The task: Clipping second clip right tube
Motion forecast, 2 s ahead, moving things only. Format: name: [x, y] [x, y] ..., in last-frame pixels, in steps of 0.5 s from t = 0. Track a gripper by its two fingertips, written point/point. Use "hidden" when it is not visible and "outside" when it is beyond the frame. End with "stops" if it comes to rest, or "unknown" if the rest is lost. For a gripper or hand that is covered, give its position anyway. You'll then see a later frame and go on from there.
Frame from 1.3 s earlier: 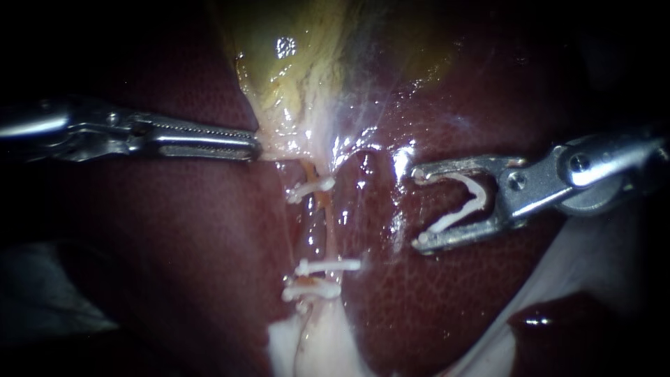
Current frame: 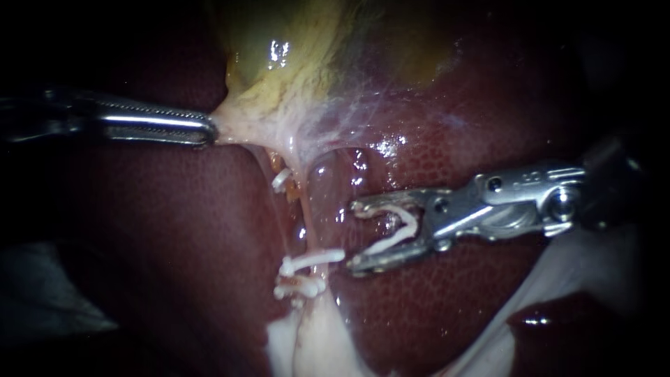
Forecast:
white surgical clip: [388, 229] [353, 235] [318, 241] [312, 248] [308, 254]
right gripper: [351, 206]/[349, 269] [317, 218]/[314, 272] [284, 230]/[278, 275] [274, 244]/[271, 279] [266, 254]/[266, 282]

